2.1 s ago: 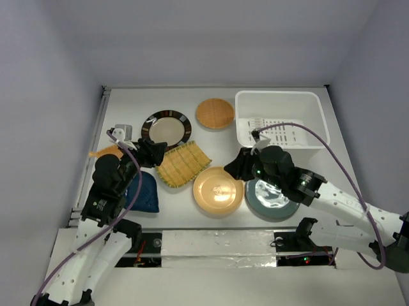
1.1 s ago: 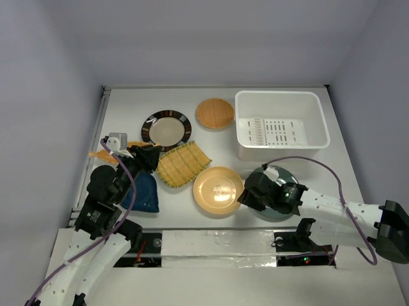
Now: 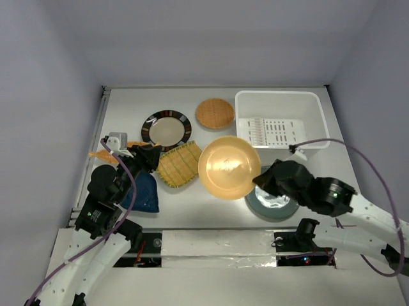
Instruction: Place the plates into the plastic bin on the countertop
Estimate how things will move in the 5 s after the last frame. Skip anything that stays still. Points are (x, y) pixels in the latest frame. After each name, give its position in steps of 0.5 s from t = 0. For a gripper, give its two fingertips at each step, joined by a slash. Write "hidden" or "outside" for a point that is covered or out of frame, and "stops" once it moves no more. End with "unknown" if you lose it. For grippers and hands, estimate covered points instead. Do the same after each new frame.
yellow round plate: (229, 167) (283, 101) (269, 119) (267, 126) (266, 131) stops
green-edged bamboo tray: (183, 164) (183, 164) (183, 164) (183, 164) (183, 164) (182, 164) (182, 164) (217, 155) (295, 102) (269, 126) (282, 132)
robot's right gripper: (255, 178)/(255, 178) (309, 111)/(309, 111) (294, 124)/(294, 124) (289, 122)/(303, 126) (232, 149)/(232, 149) (192, 171)/(203, 177) (192, 175)/(192, 175) (229, 159)/(229, 159) (301, 112)/(301, 112) (282, 112)/(295, 121) (199, 151)/(199, 151)

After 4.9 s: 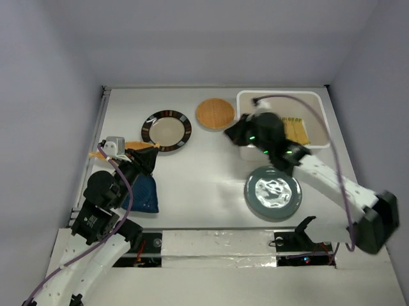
dark blue shell-shaped dish: (140, 193) (140, 193) (151, 188) (229, 118) (273, 122) (268, 128) stops
leaf-shaped wicker dish: (124, 152) (124, 152) (124, 152) (124, 152) (124, 152) (124, 152) (124, 152) (124, 152) (124, 154) (129, 163) (161, 132)
robot's left gripper: (154, 146)/(157, 147) (147, 145)/(150, 145) (145, 145)/(150, 145) (139, 145)/(144, 145) (138, 145)/(144, 145) (138, 145)/(144, 145) (140, 145)/(141, 145) stops
robot's right gripper: (226, 130)/(226, 130) (152, 190)/(163, 187) (157, 193)/(157, 193) (261, 110)/(261, 110) (288, 125)/(288, 125) (278, 125)/(287, 130) (251, 109)/(251, 109) (156, 147)/(168, 150) (144, 150)/(154, 154) (155, 158)/(156, 158) (183, 132)/(184, 132)

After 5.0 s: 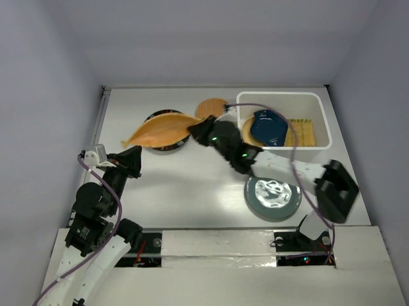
leaf-shaped wicker dish: (163, 130) (271, 112) (275, 126) (276, 132) (276, 135) (276, 135) (276, 135) (276, 135) (276, 135) (275, 133) (274, 131)
teal ceramic plate: (273, 192) (273, 192) (273, 192) (273, 192) (274, 192) (276, 192) (269, 196) (241, 191) (223, 185) (215, 185) (212, 189)
robot's left gripper: (138, 145)/(141, 145) (163, 146)/(166, 147) (186, 157)/(190, 158) (219, 175)/(230, 178) (239, 181)/(249, 184) (250, 184)/(257, 186) (249, 185)/(251, 186) (219, 179)/(221, 179) (201, 170)/(202, 170) (194, 172)/(196, 172) (192, 173)/(193, 173)
robot's right gripper: (191, 126)/(192, 126) (292, 120)/(292, 121) (294, 126)/(299, 132) (315, 121)/(319, 125) (299, 136)/(300, 137) (292, 140)/(293, 141) (286, 144)/(291, 145) (263, 167)/(272, 168) (244, 180)/(254, 184) (233, 172)/(242, 177) (224, 180)/(230, 183)

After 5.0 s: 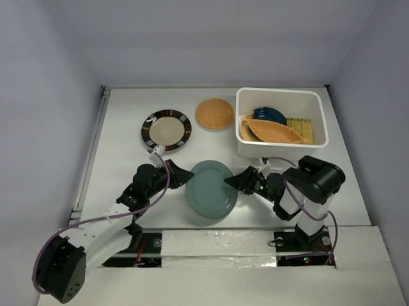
teal ceramic plate: (212, 189) (208, 193) (214, 181) (213, 167) (212, 167) (222, 161) (238, 133) (274, 116) (276, 121) (273, 123) (273, 123)
robot's left gripper: (192, 173)/(193, 173) (189, 173)/(190, 173) (189, 165)/(191, 165) (188, 152)/(190, 152) (188, 151)/(190, 151) (188, 149)/(196, 149) (177, 139)/(190, 137) (165, 146)/(175, 141) (156, 156)/(166, 148) (147, 158)/(158, 146) (154, 152)/(160, 143)
robot's right gripper: (224, 180)/(230, 183) (226, 189)/(228, 190) (235, 172)/(236, 172) (234, 156)/(234, 156) (232, 157)/(233, 157) (241, 142)/(241, 142) (261, 115)/(262, 115) (300, 106)/(300, 107) (298, 118)/(299, 120) (307, 107)/(316, 121) (308, 115)/(317, 125)

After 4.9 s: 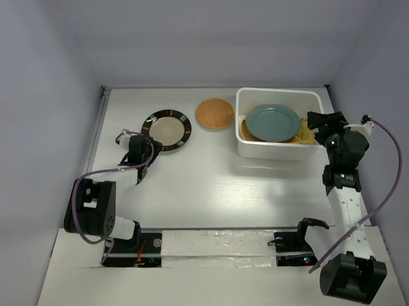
beige plate with dark striped rim: (166, 131) (167, 128) (167, 133) (170, 148) (177, 160) (183, 163) (184, 152) (219, 129) (273, 112) (269, 120) (267, 121)
robot's left gripper: (152, 153)/(159, 143) (157, 145)/(159, 140) (153, 147)/(154, 145) (148, 158)/(149, 157) (156, 167)/(157, 166) (163, 174)/(164, 172) (158, 172)/(163, 167) (135, 153)/(153, 148) (159, 153)/(164, 151) (181, 154)/(191, 151) (192, 134)/(204, 128)
robot's right gripper: (310, 112)/(319, 123) (306, 119)/(315, 126) (297, 127)/(297, 127) (226, 170)/(234, 174) (199, 176)/(208, 184) (197, 176)/(201, 182) (200, 166)/(200, 166) (252, 115)/(252, 115) (288, 122)/(288, 122) (285, 121)/(289, 126) (294, 114)/(307, 126)

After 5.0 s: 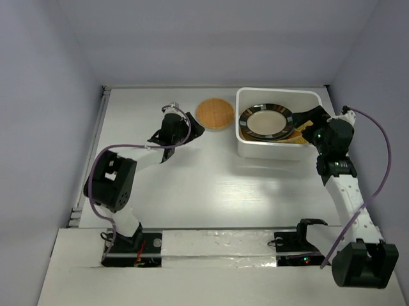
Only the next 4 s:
round wicker plate: (215, 113) (215, 113) (216, 113) (214, 116) (188, 113) (232, 93) (279, 99) (284, 112) (263, 118)
robot's left gripper: (192, 134)/(204, 128) (202, 127)/(211, 120) (205, 125)/(210, 120) (202, 125)/(203, 123) (175, 122)/(176, 121) (200, 98)/(201, 97) (263, 102)/(264, 101) (263, 115)/(276, 110) (243, 97)/(264, 96)
robot's right gripper: (294, 114)/(307, 126) (302, 123)/(313, 131) (300, 127)/(310, 132) (293, 134)/(293, 134) (267, 138)/(270, 139) (280, 131)/(284, 131) (300, 137)/(303, 136) (306, 141)/(310, 142) (327, 142)/(341, 146)

